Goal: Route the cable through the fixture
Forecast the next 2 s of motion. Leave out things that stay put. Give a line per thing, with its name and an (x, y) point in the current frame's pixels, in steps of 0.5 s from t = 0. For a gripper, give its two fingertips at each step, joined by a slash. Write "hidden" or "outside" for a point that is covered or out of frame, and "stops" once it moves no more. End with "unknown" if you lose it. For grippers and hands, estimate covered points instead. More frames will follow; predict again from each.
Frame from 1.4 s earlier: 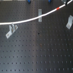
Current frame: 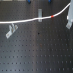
white cable with red band: (37, 19) (35, 19) (35, 19) (37, 19) (35, 19)
robot gripper: (72, 4)/(72, 3) (68, 9)/(68, 8) (68, 12)/(68, 10) (68, 14)/(67, 12) (65, 16)/(65, 14)

